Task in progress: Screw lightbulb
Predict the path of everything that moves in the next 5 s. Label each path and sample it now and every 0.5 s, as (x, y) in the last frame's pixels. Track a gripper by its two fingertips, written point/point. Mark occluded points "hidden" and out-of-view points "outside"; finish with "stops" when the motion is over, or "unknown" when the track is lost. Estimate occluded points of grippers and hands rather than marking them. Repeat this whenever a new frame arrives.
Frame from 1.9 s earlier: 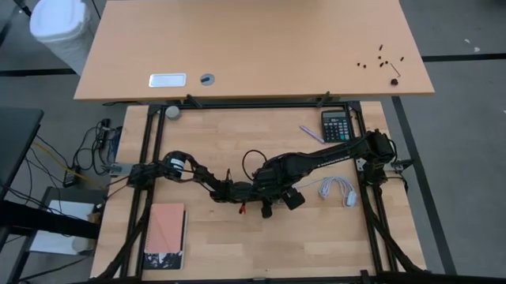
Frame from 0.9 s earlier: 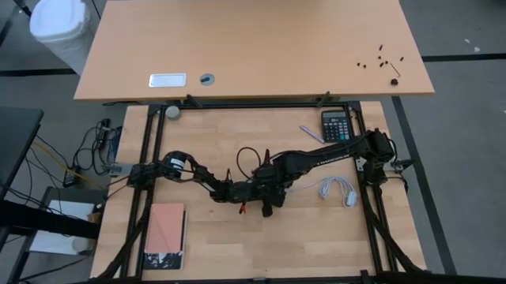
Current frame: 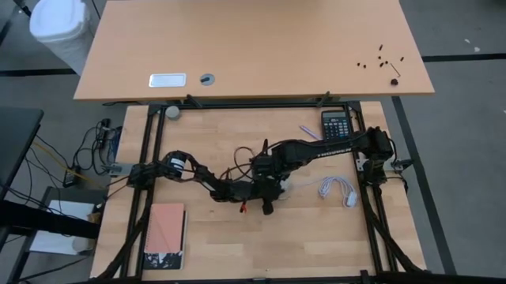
white lightbulb: (281, 181) (283, 181) (284, 181) (284, 180) (283, 180) (282, 180) (280, 179) (280, 179) (282, 180) (282, 180) (285, 191)
round lamp socket base: (281, 190) (281, 190) (281, 190) (281, 190) (281, 190) (281, 190) (281, 190) (281, 190) (281, 190) (281, 190) (281, 200)
robot's left gripper: (282, 182)/(285, 190) (282, 182)/(285, 191) (282, 182)/(284, 191) (282, 182)/(284, 191) (282, 182)/(284, 190) (282, 181)/(284, 190) (282, 181)/(284, 190) (282, 181)/(285, 189) (282, 181)/(284, 190) (281, 181)/(284, 190) (285, 194)/(285, 203)
robot's right gripper: (271, 185)/(278, 172) (277, 186)/(283, 171) (283, 191)/(288, 174) (288, 197)/(296, 183) (278, 185)/(286, 173) (267, 186)/(276, 174) (274, 185)/(282, 174) (270, 183)/(277, 171) (268, 183)/(277, 169) (269, 180)/(277, 169) (272, 195)/(275, 182)

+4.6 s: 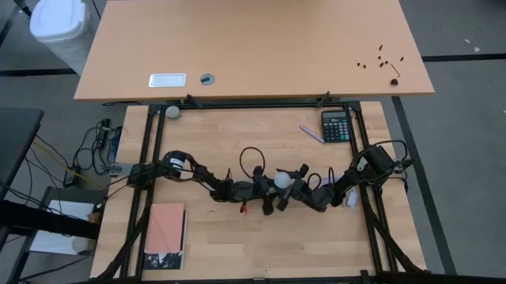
white lightbulb: (282, 180) (285, 193) (286, 201) (284, 203) (284, 202) (285, 190) (285, 186) (284, 184) (283, 187) (283, 190) (281, 196)
round lamp socket base: (281, 190) (281, 203) (281, 212) (280, 214) (281, 213) (281, 200) (281, 197) (281, 195) (281, 197) (281, 200) (281, 206)
coiled white power cord with switch: (337, 191) (340, 196) (342, 200) stops
robot's left gripper: (282, 182)/(284, 191) (285, 198)/(285, 208) (285, 208)/(282, 217) (285, 208)/(282, 217) (285, 206)/(283, 215) (285, 192)/(286, 202) (284, 189)/(285, 198) (282, 187)/(284, 196) (281, 187)/(284, 196) (283, 193)/(284, 202) (284, 196)/(285, 206)
robot's right gripper: (269, 180)/(277, 169) (274, 200)/(275, 186) (278, 216)/(272, 203) (278, 213)/(271, 200) (276, 209)/(277, 192) (271, 194)/(280, 180) (271, 183)/(282, 172) (269, 180)/(280, 169) (269, 180)/(277, 171) (269, 191)/(274, 180) (270, 199)/(272, 190)

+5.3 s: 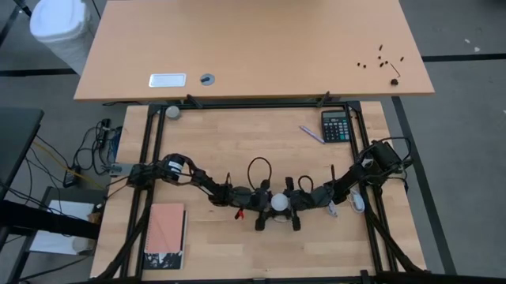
white lightbulb: (280, 202) (284, 203) (282, 199) (281, 194) (281, 190) (281, 187) (282, 184) (283, 184) (282, 187) (283, 194) (283, 201)
round lamp socket base: (281, 211) (281, 212) (281, 208) (281, 204) (281, 201) (281, 198) (281, 196) (281, 196) (281, 198) (281, 204) (281, 210)
robot's left gripper: (284, 203)/(284, 213) (284, 205)/(283, 214) (284, 199)/(284, 209) (283, 191)/(285, 200) (282, 191)/(285, 200) (282, 189)/(284, 198) (281, 188)/(284, 197) (281, 189)/(284, 197) (281, 189)/(284, 198) (283, 195)/(284, 204) (284, 205)/(283, 215)
robot's right gripper: (269, 209)/(268, 200) (275, 214)/(273, 202) (280, 208)/(284, 194) (271, 198)/(279, 186) (270, 197)/(279, 182) (269, 191)/(281, 176) (268, 184)/(281, 170) (271, 184)/(279, 174) (270, 186)/(278, 175) (268, 196)/(274, 183) (270, 210)/(272, 195)

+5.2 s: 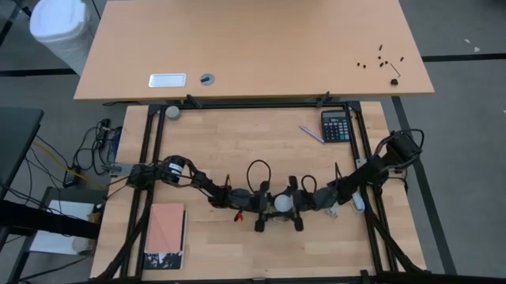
white lightbulb: (283, 204) (279, 210) (273, 214) (277, 206) (280, 197) (281, 194) hidden hidden hidden hidden hidden
round lamp socket base: (281, 212) (282, 222) (284, 227) (284, 218) (283, 206) (282, 202) hidden hidden hidden (282, 201) (282, 201)
coiled white power cord with switch: (343, 200) (341, 210) (341, 221) stops
robot's left gripper: (284, 206)/(283, 216) (286, 215)/(283, 225) (285, 220)/(280, 230) (286, 211)/(284, 221) (284, 197)/(285, 207) (282, 193)/(284, 203) stops
robot's right gripper: (272, 211)/(271, 196) (280, 221)/(271, 209) (280, 219)/(271, 208) (290, 206)/(288, 194) (297, 205)/(298, 192) (294, 210)/(295, 194) (287, 204)/(291, 184) (282, 205)/(286, 187) (278, 202)/(285, 187) stops

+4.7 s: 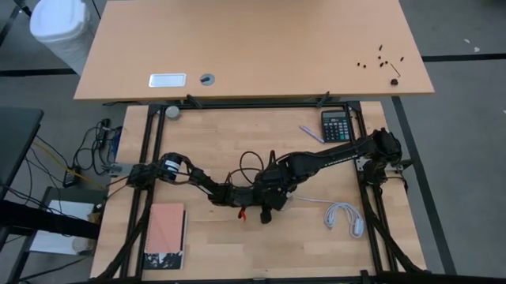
robot's right gripper: (279, 197)/(287, 185) (277, 200)/(285, 186) (277, 197)/(290, 184) (274, 195)/(291, 188) (276, 195)/(291, 191) (278, 196)/(290, 189) (282, 201)/(286, 188) (288, 202)/(280, 189) (292, 197)/(278, 191) (289, 194)/(273, 194) (287, 195)/(271, 194)

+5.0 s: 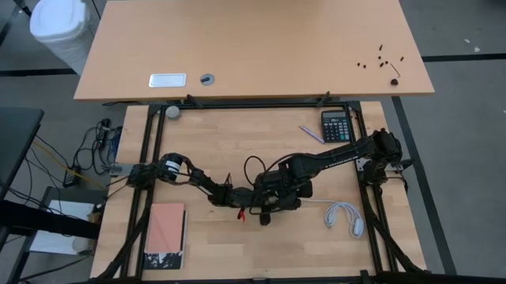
robot's right gripper: (287, 195)/(271, 194) (284, 196)/(269, 194) (292, 194)/(278, 201) (291, 193)/(283, 206) (294, 194)/(293, 210) (292, 196)/(294, 212) (292, 196)/(293, 212) (289, 190)/(288, 206) (291, 189)/(296, 205) (309, 189)/(315, 205) (309, 188)/(308, 204)

